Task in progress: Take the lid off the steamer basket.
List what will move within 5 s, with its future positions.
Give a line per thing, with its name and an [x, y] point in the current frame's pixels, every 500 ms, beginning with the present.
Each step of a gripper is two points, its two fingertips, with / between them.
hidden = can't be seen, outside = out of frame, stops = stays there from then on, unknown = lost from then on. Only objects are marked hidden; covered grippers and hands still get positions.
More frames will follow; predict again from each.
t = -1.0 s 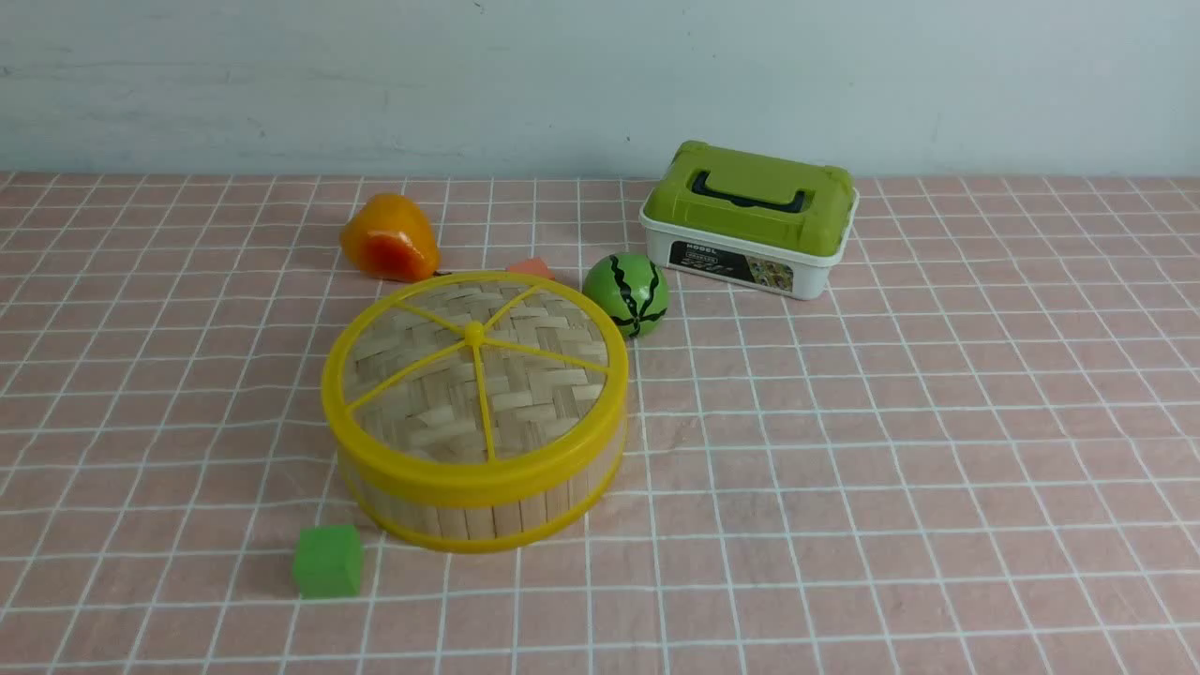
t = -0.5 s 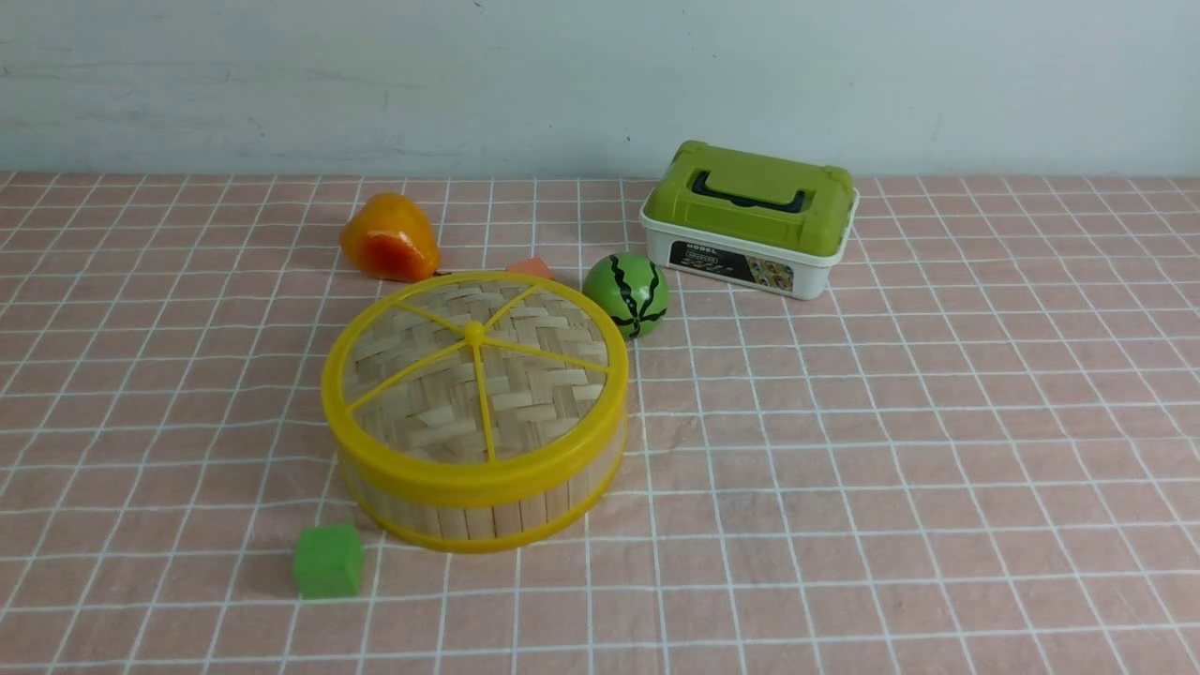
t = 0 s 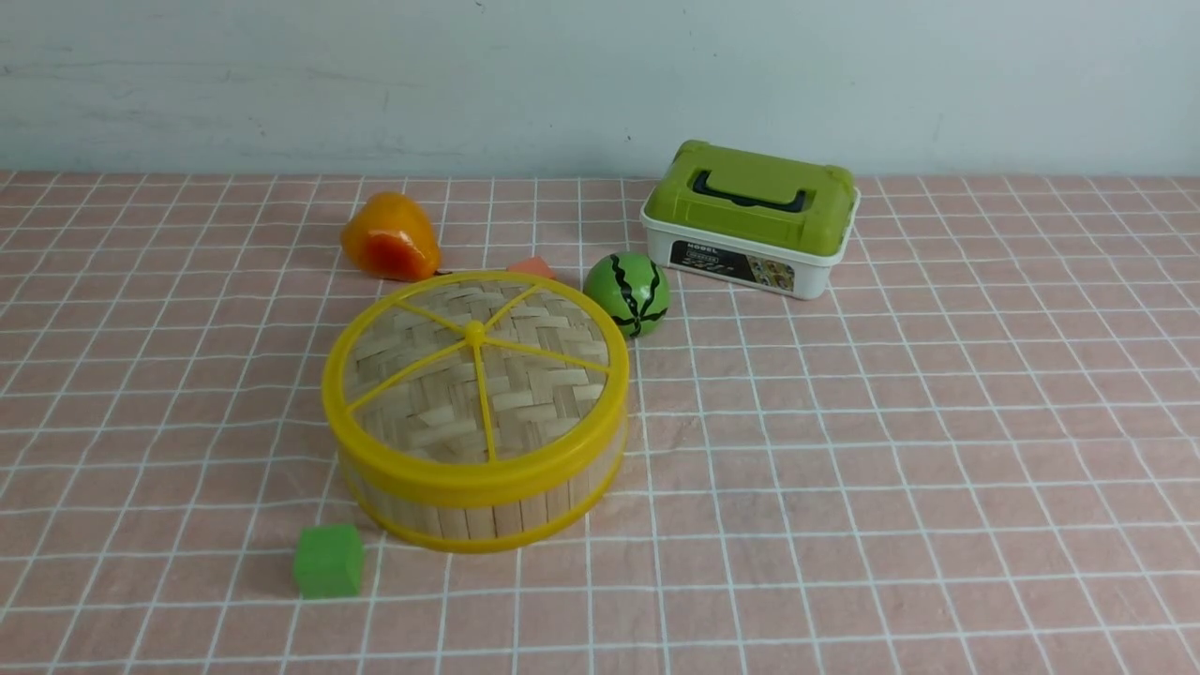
woven bamboo steamer lid with yellow rim: [476, 383] [476, 383] [476, 383] [476, 383] [476, 383] [476, 383] [476, 383] [476, 383] [476, 383] [578, 357] [833, 292]
robot's right gripper: outside outside outside outside outside [856, 235]/[858, 232] [523, 254]/[548, 238] [472, 325]/[526, 294] [456, 350]/[489, 331] [467, 291]/[479, 285] outside

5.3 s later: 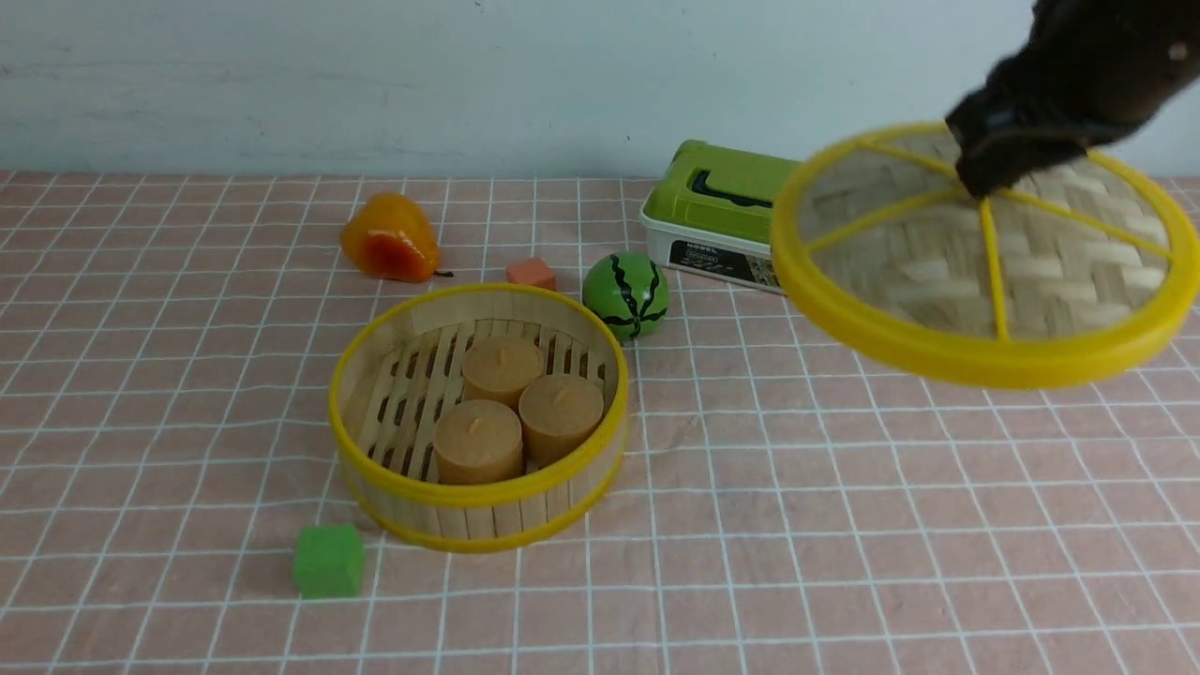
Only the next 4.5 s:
woven bamboo steamer lid with yellow rim: [986, 253] [872, 433] [861, 446] stops
robot's right gripper: [964, 166]/[979, 160] [869, 385]/[881, 382] [853, 372]/[892, 363] [1070, 292]/[1072, 292] outside outside outside stops

